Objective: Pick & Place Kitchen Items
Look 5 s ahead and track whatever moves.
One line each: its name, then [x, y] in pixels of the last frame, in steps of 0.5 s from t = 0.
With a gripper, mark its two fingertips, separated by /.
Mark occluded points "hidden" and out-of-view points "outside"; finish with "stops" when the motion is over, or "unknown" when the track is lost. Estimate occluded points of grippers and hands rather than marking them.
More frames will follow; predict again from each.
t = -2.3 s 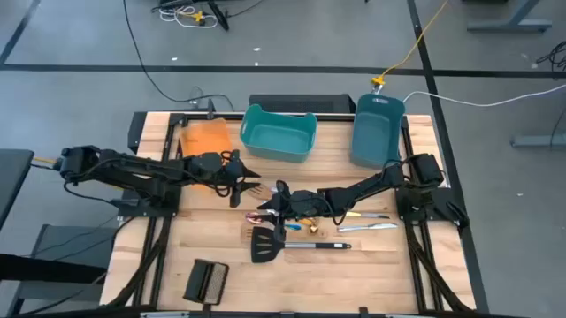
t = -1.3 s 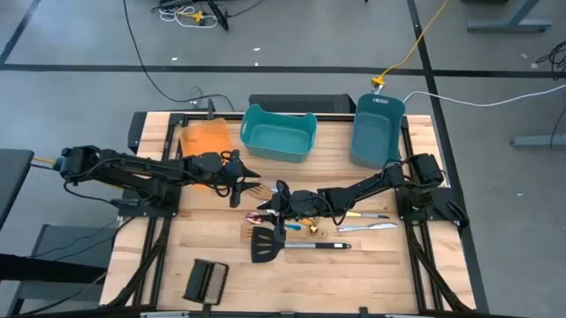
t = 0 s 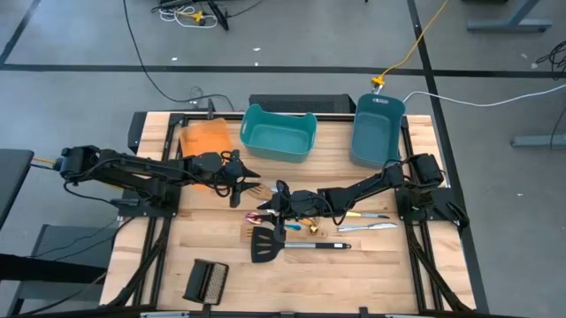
robot's left gripper: [260, 177]/[261, 184] [261, 176]/[262, 183] [257, 184]/[257, 191] [249, 194]/[250, 201] [245, 202]/[245, 209] stops
robot's right gripper: [256, 216]/[257, 208] [255, 216]/[256, 208] [255, 218]/[256, 210] [264, 217]/[265, 209] [290, 210]/[291, 205] [321, 211]/[322, 208] [336, 207]/[336, 204] [338, 215]/[339, 211] [334, 213]/[336, 206] [334, 216]/[336, 209] [332, 217]/[334, 210]

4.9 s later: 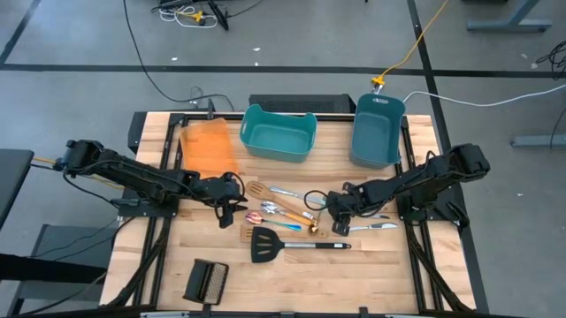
yellow-handled knife: [362, 215] [362, 215] [362, 215] [362, 215] [362, 215] [362, 218] [365, 216] [359, 209] [345, 193] [330, 176] [315, 161]
robot's right gripper: [333, 217]/[335, 209] [332, 217]/[335, 210] [331, 217]/[333, 209] [331, 217]/[333, 210] [333, 217]/[335, 211] [334, 216]/[335, 212] [335, 214]/[336, 210] [327, 207]/[328, 202] [313, 190]/[314, 186] [300, 171]/[302, 166] [287, 152]/[289, 147]

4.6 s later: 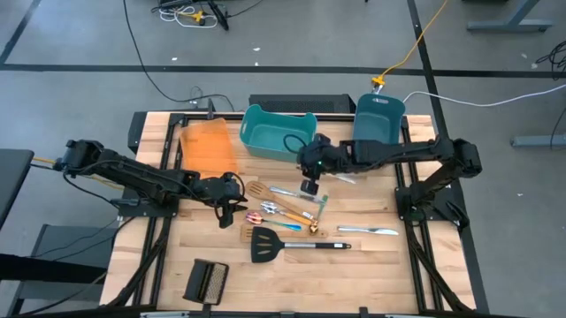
yellow-handled knife: [327, 173] [312, 157] [300, 139] [292, 123] [278, 119] [275, 123] [275, 129] [276, 134] [277, 137] stops
robot's right gripper: [298, 167]/[299, 162] [284, 149]/[286, 144] [278, 127]/[280, 123] [276, 109]/[278, 105] [254, 105]/[256, 101] [258, 115]/[260, 111] [260, 124]/[262, 120] [261, 128]/[263, 123] [261, 129]/[264, 122] [262, 126]/[265, 119] [274, 143]/[277, 135]

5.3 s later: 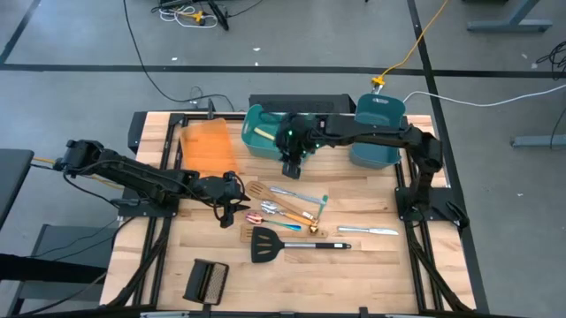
robot's right gripper: [280, 161]/[281, 153] [286, 194]/[287, 187] [295, 219]/[296, 210] [307, 243]/[308, 234] [318, 255]/[318, 246] [320, 255]/[320, 247] [321, 254]/[321, 246] [320, 249]/[320, 242] [319, 248]/[319, 240] stops

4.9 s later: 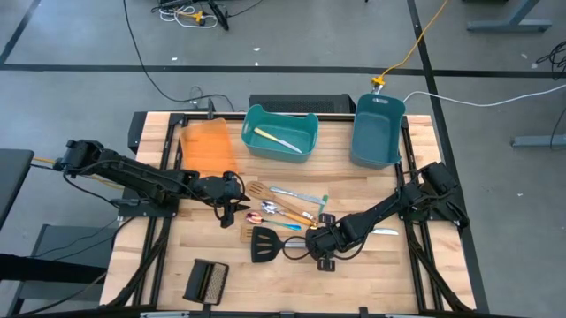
black slotted spatula: [299, 245] [299, 245] [299, 244] [297, 246] [297, 239] [301, 224] [308, 196] [326, 162] [366, 130] [383, 123] [388, 122]
robot's right gripper: [316, 249]/[316, 242] [316, 248]/[316, 242] [316, 247]/[317, 242] [314, 249]/[314, 243] [314, 246]/[314, 240] [324, 229]/[324, 223] [329, 205]/[331, 199] [337, 179]/[340, 174] [370, 151]/[375, 148] [384, 142]/[390, 141] [387, 141]/[393, 140]

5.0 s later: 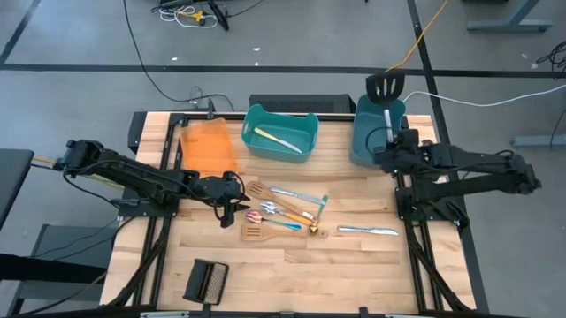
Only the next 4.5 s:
black slotted spatula: [388, 122] [387, 114] [390, 109] [387, 112] [383, 117] [379, 122] [375, 126] stops
robot's right gripper: [387, 141]/[393, 140] [385, 131]/[390, 131] [386, 124]/[391, 124] [385, 124]/[390, 124] [378, 138]/[382, 138] [374, 144]/[378, 144] [370, 144]/[380, 143] [368, 137]/[377, 137] [364, 126]/[372, 125] [354, 129]/[360, 126]

